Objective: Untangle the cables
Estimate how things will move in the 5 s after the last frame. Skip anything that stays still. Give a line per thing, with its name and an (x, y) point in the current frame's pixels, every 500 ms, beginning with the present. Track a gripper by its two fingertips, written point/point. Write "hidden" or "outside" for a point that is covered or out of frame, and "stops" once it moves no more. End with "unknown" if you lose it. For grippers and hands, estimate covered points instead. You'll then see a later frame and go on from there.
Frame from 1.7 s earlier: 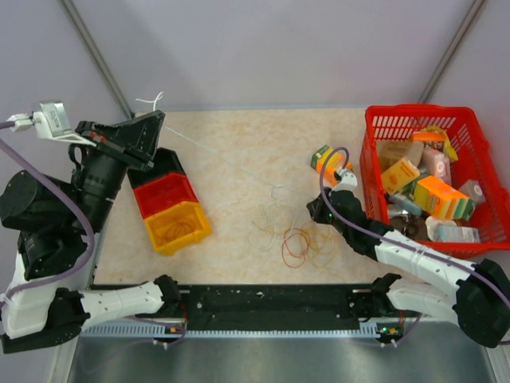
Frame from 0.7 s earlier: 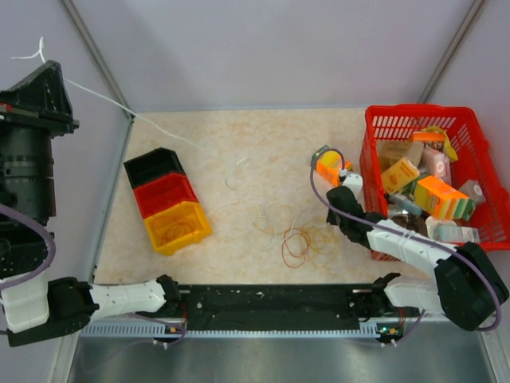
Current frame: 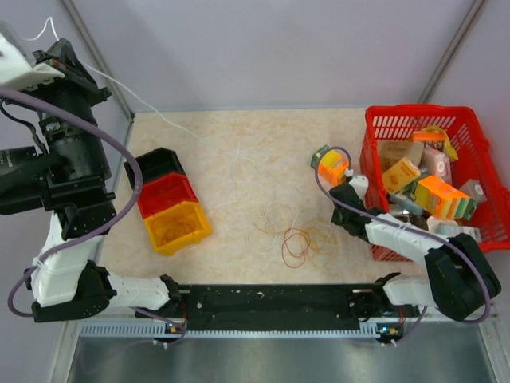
white cable: (148, 107) (142, 113) (110, 118) hidden hidden hidden (228, 145) (229, 146) (230, 154) stops
robot's left gripper: (62, 39)/(62, 39) (25, 27)/(25, 27) outside (41, 9)/(41, 9) (189, 18)/(189, 18) (232, 91)/(232, 91) (228, 123)/(228, 123) (222, 117)/(222, 117) (224, 152)/(226, 152) (210, 160)/(231, 152) (215, 161)/(232, 145)
robot's right gripper: (340, 214)/(340, 214) (337, 216)/(337, 216) (337, 217)/(337, 217) (330, 217)/(330, 217) (323, 218)/(323, 218) stops

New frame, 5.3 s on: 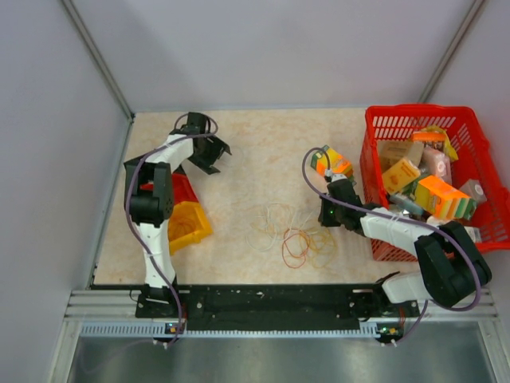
white cable: (231, 155) (231, 155) (201, 165) (177, 187) (169, 194) (166, 196) hidden (165, 194) (165, 194) hidden hidden
white cable: (276, 225) (276, 225) (276, 225) (276, 225) (276, 225) (276, 225) (276, 225) (276, 225) (276, 222) (271, 208) (257, 193)
robot's left gripper: (219, 170)/(230, 155) (221, 157)/(221, 157) (199, 141)/(199, 141) (157, 181)/(157, 181) (153, 196)/(153, 196) (151, 203)/(162, 183) (238, 177)/(254, 173) (292, 200)/(305, 209) (294, 198)/(308, 207) (303, 196)/(303, 196) (258, 145)/(258, 145)
robot's right gripper: (319, 219)/(320, 219) (319, 219)/(319, 219) (318, 218)/(319, 218) (317, 219)/(318, 219) (316, 219)/(317, 219) (316, 219)/(317, 219) (313, 220)/(313, 220) (308, 194)/(308, 194) (302, 194)/(302, 194) (306, 187)/(310, 187) (310, 187)/(326, 183)

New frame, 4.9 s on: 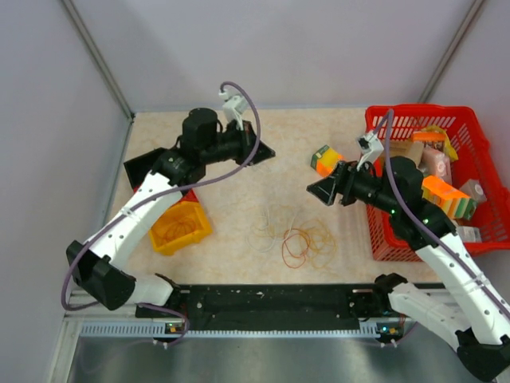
white cable: (266, 195) (198, 173) (167, 172) (166, 192) (165, 193) (163, 194) (165, 194) (159, 192) stops
white cable: (276, 230) (276, 230) (276, 230) (276, 230) (276, 230) (276, 230) (276, 230) (276, 230) (274, 231) (273, 227) (279, 213)
robot's left gripper: (274, 152)/(274, 152) (191, 138)/(191, 138) (164, 158)/(164, 158) (158, 195)/(158, 195) (161, 201)/(161, 199) (154, 204)/(160, 182) (211, 180)/(224, 170) (266, 213)/(273, 212) (258, 204)/(272, 204) (259, 205)/(273, 205) (255, 187)/(272, 189)
robot's right gripper: (309, 186)/(324, 183) (312, 193)/(329, 189) (315, 195)/(332, 190) (315, 197)/(332, 192) (316, 199)/(333, 194) (316, 200)/(333, 195) (304, 209)/(320, 206) (297, 225)/(301, 226) (287, 223)/(292, 225) (284, 220)/(287, 221) (285, 188)/(285, 188)

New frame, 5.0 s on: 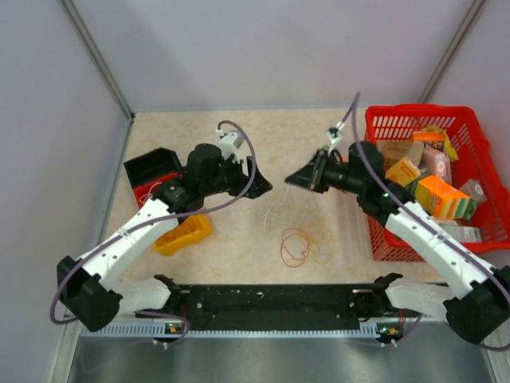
white cable: (279, 211) (288, 202) (298, 178) (280, 200) (279, 201) (281, 194) (288, 178) (193, 160) (208, 159) (236, 156) (261, 190)
yellow cable: (312, 234) (308, 227) (309, 225) (308, 228) (308, 230) (308, 235) (308, 238) (305, 240) (304, 244) stops
robot's left gripper: (255, 184)/(272, 187) (245, 157)/(261, 168) (282, 167)/(288, 178) (305, 169)/(306, 170) (298, 174)/(298, 174) (295, 166)/(295, 166) (278, 145)/(278, 145) (205, 97)/(205, 97) (231, 92)/(231, 92) (242, 93)/(242, 93) (266, 168)/(266, 168)
robot's right gripper: (286, 180)/(286, 180) (295, 146)/(295, 146) (292, 142)/(292, 142) (291, 145)/(291, 145) (300, 173)/(312, 167) (297, 207)/(308, 205) (312, 207)/(312, 207) (330, 224)/(330, 224) (321, 223)/(321, 223) (323, 226)/(323, 226) (323, 226)/(323, 226)

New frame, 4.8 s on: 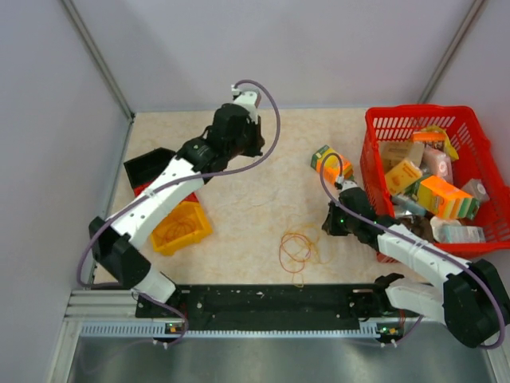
white cable: (261, 188) (261, 195) (260, 202) (260, 202) (259, 201) (254, 199) (256, 198) (217, 173) (183, 167) (169, 180) (168, 188)
robot's left gripper: (263, 142)/(263, 142) (270, 192)/(270, 192) (246, 194)/(267, 192) (241, 188)/(263, 183) (240, 196)/(262, 191) (228, 185)/(250, 177) (249, 192)/(258, 187) (238, 173)/(238, 173) (175, 146)/(175, 146) (149, 174)/(149, 174) (159, 206)/(159, 206)

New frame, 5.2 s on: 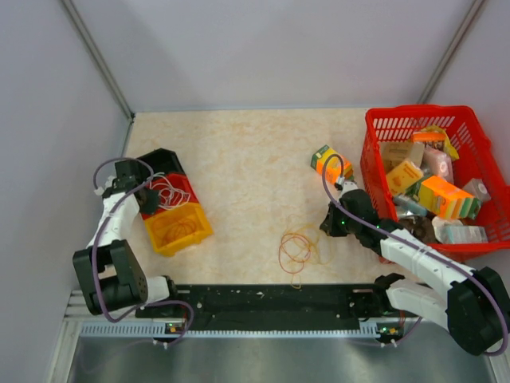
white cable: (169, 189) (165, 188) (164, 188) (162, 190) (159, 191) (159, 191) (159, 192) (159, 193) (159, 193) (159, 195) (155, 192)
robot's left gripper: (159, 206)/(159, 206) (154, 200)/(154, 199) (152, 198)/(152, 198) (153, 208)/(154, 200) (141, 194)/(151, 172) (145, 153)/(145, 153) (154, 174)/(154, 174) (153, 177)/(153, 177) (158, 190)/(158, 190) (165, 182)/(179, 171) (256, 180)/(268, 183)
robot's right gripper: (321, 226)/(321, 226) (321, 227)/(321, 227) (321, 227)/(321, 227) (320, 227)/(320, 227) (320, 227)/(320, 227) (319, 227)/(319, 227) (319, 227)/(319, 227) (320, 227)/(320, 227) (319, 227)/(319, 227) (319, 228)/(319, 228) (311, 205)/(311, 205)

